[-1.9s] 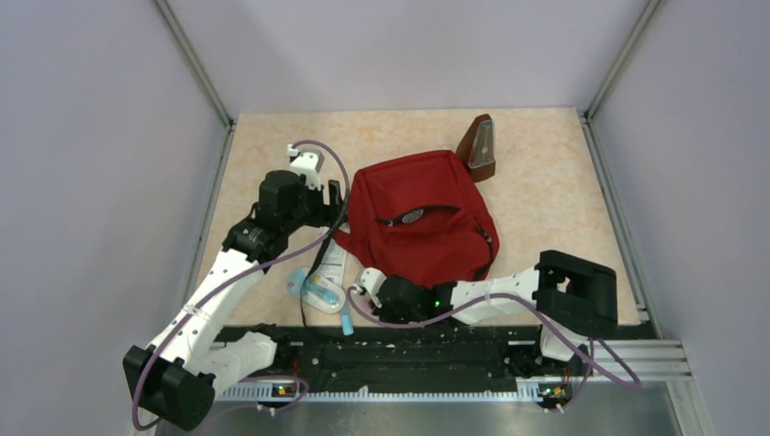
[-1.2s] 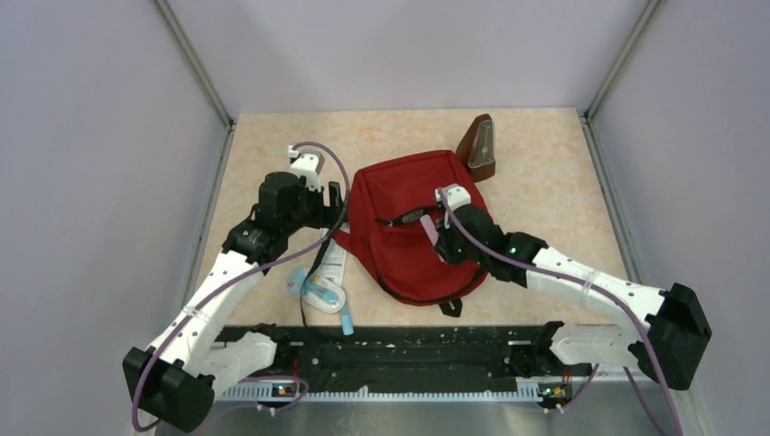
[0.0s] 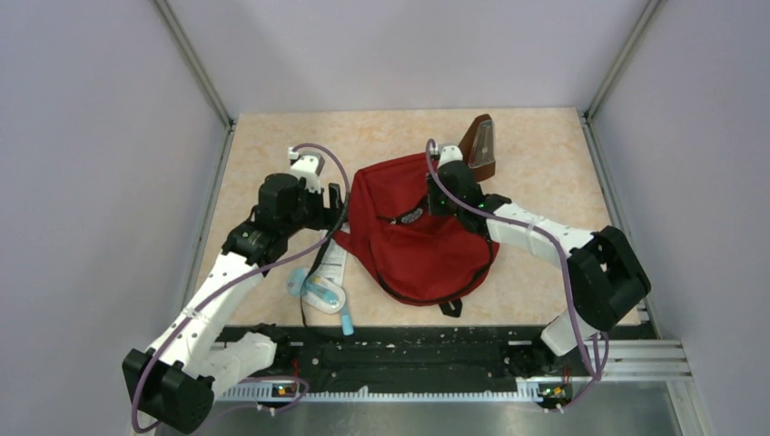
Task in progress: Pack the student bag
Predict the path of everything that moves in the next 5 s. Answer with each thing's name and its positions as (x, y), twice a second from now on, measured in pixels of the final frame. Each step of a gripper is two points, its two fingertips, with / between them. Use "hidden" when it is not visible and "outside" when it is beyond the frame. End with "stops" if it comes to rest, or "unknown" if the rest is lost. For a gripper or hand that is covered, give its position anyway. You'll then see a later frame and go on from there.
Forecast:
blue highlighter: (347, 320) (347, 320) (347, 320) hidden hidden hidden (405, 251) (437, 229) (438, 219) hidden hidden
robot's left gripper: (319, 203)/(347, 209) (319, 204)/(346, 209) (312, 203)/(340, 208) (305, 202)/(335, 206) stops
robot's right gripper: (429, 199)/(434, 198) (427, 207)/(445, 203) (394, 268)/(415, 257) (345, 322)/(364, 308) (344, 327)/(356, 316) (361, 318)/(364, 316) (396, 297)/(399, 294) (451, 245)/(454, 244) (449, 233)/(452, 233) (439, 204)/(443, 204) (433, 202)/(451, 199)

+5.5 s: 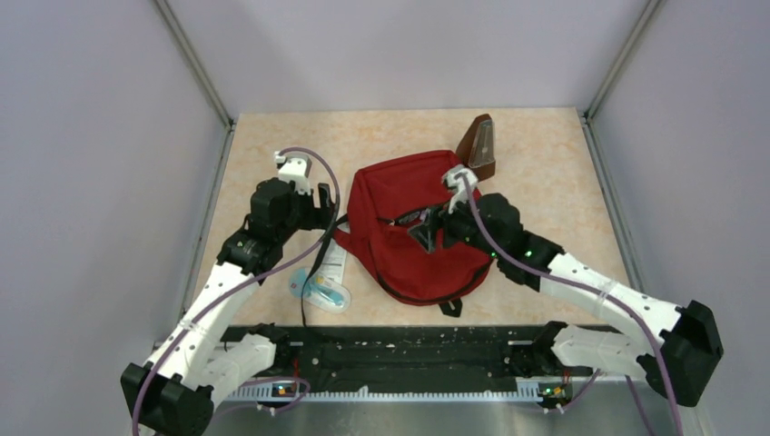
blue correction tape pack: (320, 290) (318, 292) (318, 293) (339, 281) (375, 261) (411, 241) (426, 239) (433, 242) (441, 245) (444, 234) (443, 226)
robot's right gripper: (410, 229)/(429, 217) (333, 309)/(343, 289) (326, 306)/(333, 292) (331, 301)/(334, 295) (371, 310)/(375, 304) (417, 268)/(423, 263) (452, 240)/(459, 238) (449, 247)/(455, 245) (449, 257)/(455, 255) (454, 239)/(461, 238) (448, 237)/(454, 235)

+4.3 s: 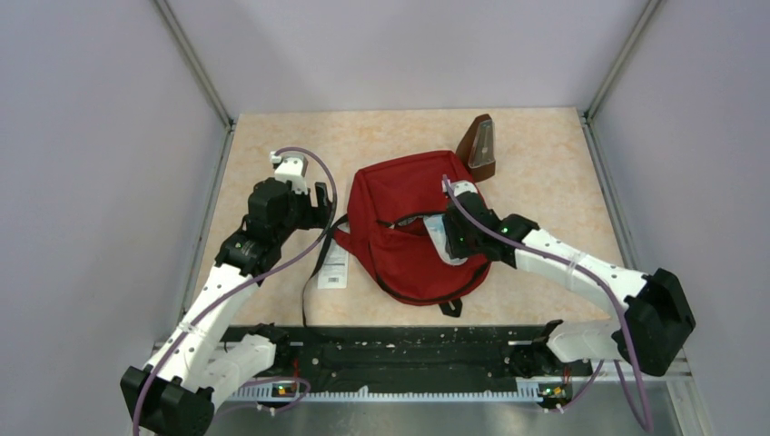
blue correction tape pack: (444, 237) (444, 228) (441, 222) (436, 212) hidden hidden (432, 210) stops
robot's left gripper: (301, 200)/(331, 204) (301, 200)/(331, 204) (301, 200)/(331, 204) (301, 200)/(331, 204) (301, 200)/(331, 204) (301, 200)/(331, 203) (316, 217)/(341, 216) (333, 268)/(356, 265) (316, 274)/(345, 268) (312, 279)/(342, 272) (329, 274)/(331, 273)
robot's right gripper: (451, 247)/(457, 245) (449, 234)/(455, 232) (444, 229)/(451, 228) (436, 206)/(443, 205) (428, 198)/(434, 197) (426, 205)/(452, 199) (421, 234)/(445, 226) (415, 245)/(439, 237) stops

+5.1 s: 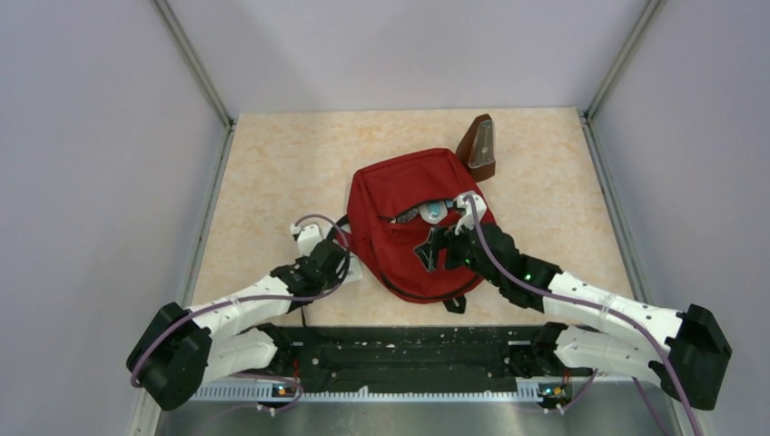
flat white stationery packet: (344, 259) (345, 261) (345, 264) hidden hidden hidden hidden (385, 266) (369, 251) (362, 257) (361, 258)
robot's left gripper: (330, 274)/(330, 274) (339, 266)/(339, 266) (330, 262)/(337, 260) (290, 246)/(317, 235) (290, 235)/(317, 225) (291, 236)/(318, 226) (294, 237)/(321, 228) (329, 233)/(350, 236) (353, 243)/(359, 259) (355, 253)/(355, 253) (356, 248)/(356, 249)
robot's right gripper: (416, 247)/(441, 239) (400, 265)/(422, 252) (356, 297)/(373, 271) (331, 291)/(353, 272) (337, 282)/(363, 267) (349, 268)/(358, 264) (372, 295)/(372, 295) (409, 298)/(409, 298) (390, 280)/(390, 280) (373, 294)/(375, 289) (382, 285)/(397, 257)

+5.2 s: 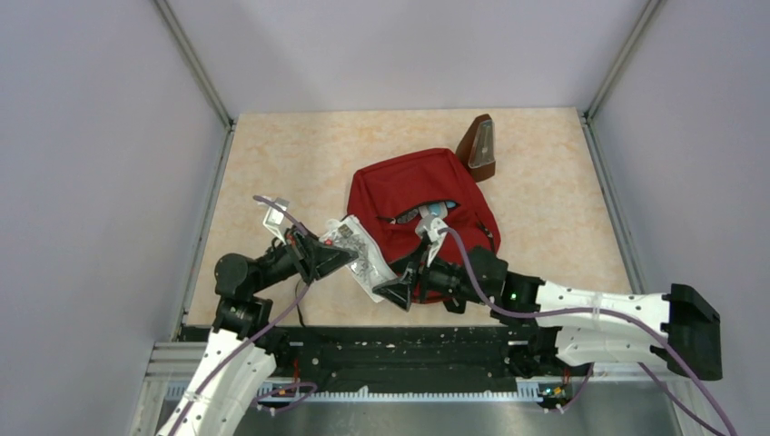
flat white stationery packet: (361, 258) (392, 224) (449, 236) (446, 238) (442, 239) (437, 233) (432, 218) (429, 209) stops
robot's left gripper: (357, 250)/(357, 250) (350, 233)/(362, 243) (376, 222)/(401, 235) (396, 193)/(423, 212) (408, 192)/(419, 202) (417, 196)/(417, 196) (416, 196)/(416, 196) (415, 196)/(415, 196) (402, 193)/(420, 205) (373, 211)/(399, 219) (354, 222)/(380, 225)
robot's right gripper: (375, 285)/(385, 267) (405, 251)/(405, 251) (453, 261)/(453, 261) (448, 270)/(448, 270) (444, 263)/(444, 263) (438, 256)/(438, 256) (430, 232)/(430, 232) (415, 199)/(420, 204) (435, 207)/(451, 212) (445, 224)/(447, 225) (445, 217)/(449, 218)

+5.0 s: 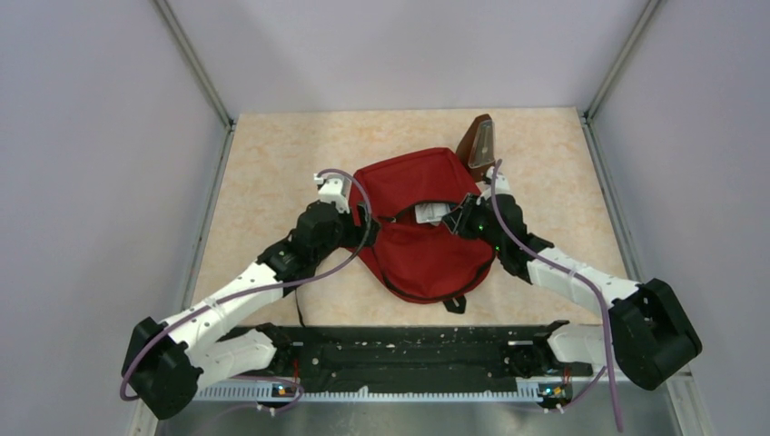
flat white stationery packet: (432, 211) (431, 210) (431, 210) (432, 210) (433, 210) (430, 212) (423, 216) (416, 220) hidden hidden (417, 220)
robot's left gripper: (354, 222)/(380, 224) (352, 226)/(378, 228) (353, 230)/(377, 230) (350, 241)/(373, 238) (357, 249)/(377, 243) (369, 249)/(376, 246) (373, 247)/(373, 247) (361, 242)/(361, 242) stops
robot's right gripper: (445, 216)/(449, 217) (444, 212)/(444, 212) (435, 205)/(437, 206) (424, 220)/(445, 214) (381, 224)/(397, 205) (372, 226)/(382, 211) (383, 210)/(383, 210) (416, 195)/(416, 195) (380, 208)/(390, 197) (363, 230)/(370, 217) (377, 219)/(377, 219)

